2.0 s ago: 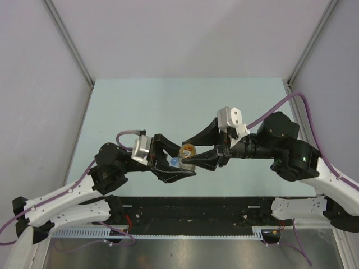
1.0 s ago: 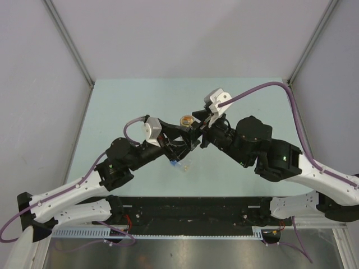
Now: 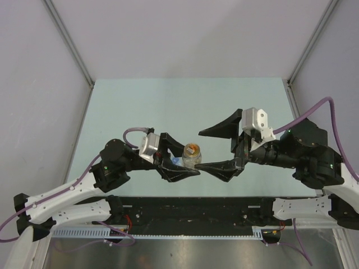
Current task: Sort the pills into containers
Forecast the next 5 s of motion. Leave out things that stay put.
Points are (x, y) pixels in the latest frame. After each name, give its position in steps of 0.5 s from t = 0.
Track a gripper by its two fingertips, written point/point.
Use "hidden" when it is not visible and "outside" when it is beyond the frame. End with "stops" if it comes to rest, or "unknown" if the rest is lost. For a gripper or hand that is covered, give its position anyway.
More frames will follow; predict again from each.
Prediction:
clear pill bottle with gold cap: (192, 156) (192, 158) (191, 155) (181, 127) (182, 122) (181, 123) (180, 125) (182, 135) (186, 153) stops
robot's left gripper: (201, 156)/(200, 172) (202, 158)/(201, 174) (201, 154)/(200, 170) (190, 124)/(199, 133) (187, 121)/(197, 130) (183, 123)/(192, 132) (183, 125)/(191, 135) (185, 132)/(191, 145) (192, 151)/(193, 167) (192, 154)/(192, 171) (192, 153)/(192, 170)
robot's right gripper: (194, 163)/(199, 133) (188, 159)/(191, 137) (186, 153)/(187, 142) (173, 120)/(181, 111) (177, 114)/(186, 108) (178, 113)/(187, 107) (184, 114)/(202, 101) (206, 122)/(223, 99) (199, 158)/(203, 124) (185, 163)/(185, 135) (185, 162)/(185, 140)

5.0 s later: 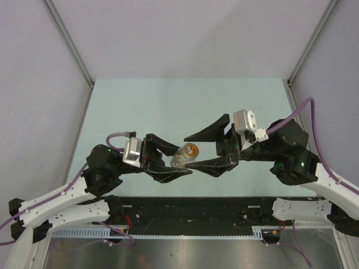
clear pill bottle with gold cap: (185, 156) (184, 154) (183, 133) (184, 128) (186, 131) (187, 134) (188, 135) (187, 135) (188, 136) (190, 142) (191, 148)
robot's left gripper: (192, 153)/(192, 170) (192, 153)/(192, 170) (186, 128)/(193, 140) (185, 126)/(193, 137) (189, 131)/(196, 144) (192, 134)/(198, 146) (191, 134)/(198, 146) (191, 134)/(198, 146) (191, 135)/(198, 147) (195, 142)/(200, 155) (199, 153)/(200, 168)
robot's right gripper: (185, 163)/(185, 139) (185, 157)/(184, 142) (179, 122)/(186, 113) (183, 119)/(200, 104) (180, 125)/(197, 111) (178, 137)/(190, 127) (180, 140)/(191, 130) (180, 141)/(190, 132) (179, 145)/(193, 130) (194, 148)/(202, 127) (193, 154)/(195, 137)

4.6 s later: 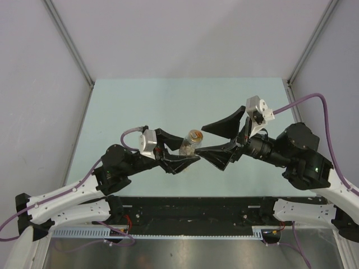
clear pill bottle with gold cap: (191, 143) (191, 149) (192, 156) (191, 151) (191, 145) (192, 145) (194, 147) (198, 146) hidden hidden hidden
robot's left gripper: (196, 143)/(200, 157) (199, 153)/(200, 169) (200, 155)/(200, 171) (199, 152)/(200, 167) (197, 145)/(200, 159) (197, 145)/(200, 158) (198, 147)/(202, 160) (193, 140)/(202, 162) (172, 148)/(184, 164) stops
robot's right gripper: (194, 148)/(201, 127) (193, 154)/(195, 139) (192, 157)/(193, 143) (190, 151)/(193, 139) (193, 141)/(198, 131) (188, 147)/(199, 130) (183, 151)/(191, 141) (187, 148)/(196, 139) (216, 125)/(228, 123) (220, 128)/(230, 128) (220, 136)/(230, 136)

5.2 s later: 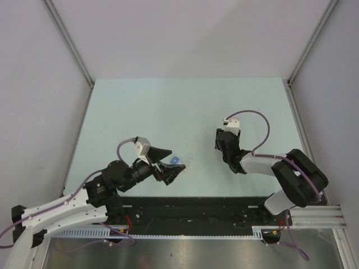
robot's left gripper: (173, 152)/(185, 165) (172, 153)/(185, 165) (167, 152)/(181, 162) (152, 152)/(165, 154) (156, 155)/(172, 155) (165, 158)/(178, 160) (168, 161)/(179, 163) (167, 159)/(178, 161) (171, 157)/(181, 159) stops
robot's right gripper: (220, 138)/(230, 138) (217, 140)/(230, 140) (213, 129)/(231, 128) (180, 154)/(189, 146) (184, 158)/(196, 153) (191, 157)/(202, 155) (194, 157)/(205, 155) stops

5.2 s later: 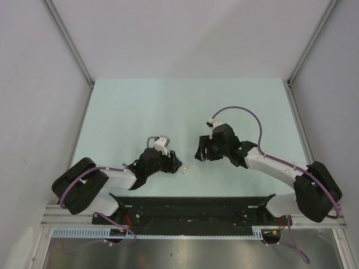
robot's right gripper: (196, 156)/(206, 155) (195, 157)/(205, 155) (196, 158)/(203, 157) (200, 162)/(201, 162) (199, 161)/(199, 161) (194, 164)/(194, 164) (190, 164)/(191, 164) (185, 169)/(186, 168) (185, 171)/(185, 170) stops

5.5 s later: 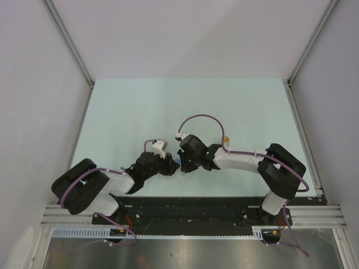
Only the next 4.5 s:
robot's right gripper: (182, 170)/(182, 170) (184, 170)/(184, 170) (183, 170)/(183, 170) (186, 171)/(186, 171) (182, 172)/(191, 167) (181, 175)/(191, 166) (180, 174)/(188, 168) stops

